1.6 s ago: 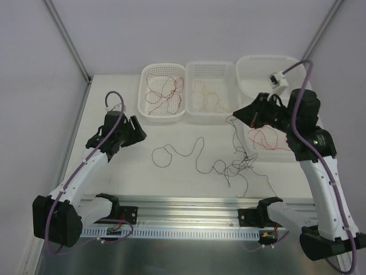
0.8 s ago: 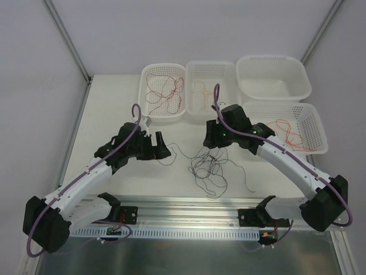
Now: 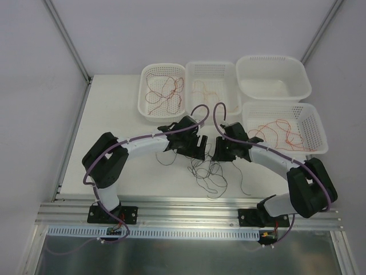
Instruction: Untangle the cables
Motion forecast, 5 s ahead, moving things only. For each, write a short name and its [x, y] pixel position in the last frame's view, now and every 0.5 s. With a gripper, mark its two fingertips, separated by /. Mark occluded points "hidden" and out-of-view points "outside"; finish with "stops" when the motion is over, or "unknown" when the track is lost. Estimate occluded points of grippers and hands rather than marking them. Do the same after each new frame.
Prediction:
short black cable: [215, 166] [213, 165] [212, 161] [207, 136] [206, 104] [192, 126] [193, 162] [195, 166] [199, 168] [203, 170] [204, 170]
long tangled black cable: [201, 169] [199, 169] [198, 168] [168, 150] [113, 141] [105, 151] [110, 157] [116, 157] [121, 161] [126, 165] [128, 166]
robot's left gripper: [191, 155]/[204, 159] [200, 156]/[202, 157] [191, 155]/[191, 155] [158, 134]/[158, 134] [96, 121]/[97, 121] [104, 127]/[104, 127] [132, 137]/[132, 137] [141, 139]/[142, 139] [136, 141]/[145, 141] [153, 143]/[167, 153] [171, 148]/[179, 157]
robot's right gripper: [213, 159]/[217, 159] [209, 159]/[212, 159] [216, 155]/[216, 155] [239, 130]/[239, 130] [260, 95]/[260, 95] [240, 120]/[240, 120] [210, 149]/[223, 146] [168, 154]/[178, 148] [174, 157]/[174, 157] [175, 152]/[175, 152] [176, 154]/[176, 154]

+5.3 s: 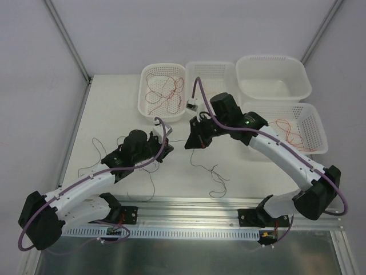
short black cable: [205, 168] [212, 155] [217, 163] [221, 171] [222, 176] [222, 176] [220, 159] [237, 119] [271, 64] [273, 68] [272, 88]
robot's left gripper: [172, 147]/[173, 147] [156, 141]/[157, 142] [135, 145]/[141, 145] [122, 136]/[144, 137] [116, 142]/[138, 143] [116, 143]/[138, 144] [114, 142]/[136, 143] [114, 142]/[136, 143] [114, 143]/[136, 143] [115, 143]/[137, 145] [118, 145]/[140, 147]
robot's right gripper: [186, 147]/[186, 147] [228, 122]/[228, 122] [229, 111]/[229, 111] [217, 160]/[224, 159] [216, 167]/[234, 163] [217, 178]/[231, 173] [219, 171]/[219, 171] [248, 93]/[248, 93] [280, 53]/[280, 53] [283, 53]/[283, 53] [268, 67]/[285, 74]

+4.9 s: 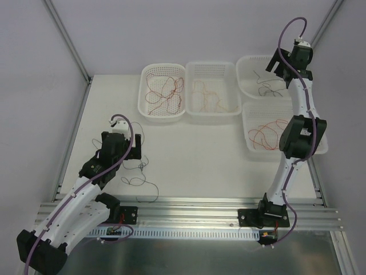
long tangled black cable: [128, 165] [128, 165] [128, 165] [143, 160] [174, 157] [177, 161] [175, 160] [175, 160] [175, 160] [178, 159] [187, 158]
robot's left gripper: [117, 144]/[139, 146] [128, 154]/[146, 155] [133, 167]/[147, 164] [176, 159]/[176, 159] [214, 144]/[217, 145] [165, 144]/[186, 147] [121, 158]/[140, 151] [103, 165]/[117, 151] [108, 162]/[110, 160] [117, 158]/[118, 158] [161, 151]/[161, 150]
robot's right gripper: [269, 66]/[286, 73] [242, 94]/[261, 97] [220, 145]/[238, 144] [226, 145]/[244, 143] [243, 141]/[264, 138] [234, 146]/[254, 142] [224, 156]/[241, 151] [223, 160]/[239, 155] [223, 162]/[240, 156] [224, 162]/[240, 156] [221, 163]/[238, 161]

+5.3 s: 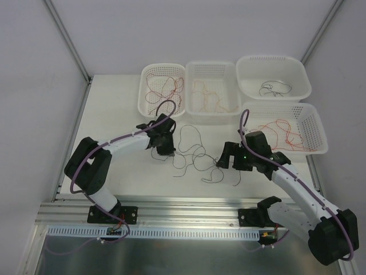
long tangled black cable: [193, 157] [196, 159] [192, 159] [196, 159] [201, 158] [220, 122] [258, 76] [267, 59] [269, 78] [270, 87] [270, 87]
robot's left gripper: [173, 155]/[174, 155] [188, 164]/[188, 164] [190, 164]/[191, 164] [191, 164]/[192, 164] [179, 154]/[192, 152] [142, 130]/[162, 129] [111, 143]/[133, 141] [105, 147]/[127, 144] [105, 148]/[127, 146] [101, 145]/[124, 141] [90, 147]/[113, 140]
robot's right gripper: [217, 165]/[233, 166] [203, 160]/[218, 166] [189, 156]/[202, 161] [197, 164]/[197, 164] [208, 157]/[208, 157] [232, 113]/[232, 113] [271, 65]/[271, 65] [280, 45]/[280, 45] [276, 62]/[293, 70] [295, 52]/[318, 61] [305, 114]/[333, 125]

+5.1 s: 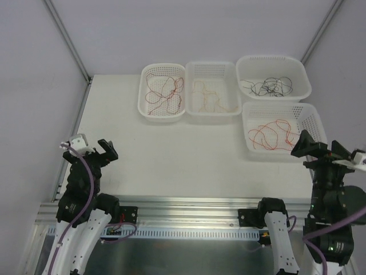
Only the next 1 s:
robot's right gripper: [306, 129]/[335, 140] [289, 156]/[316, 164] [279, 158]/[303, 165]

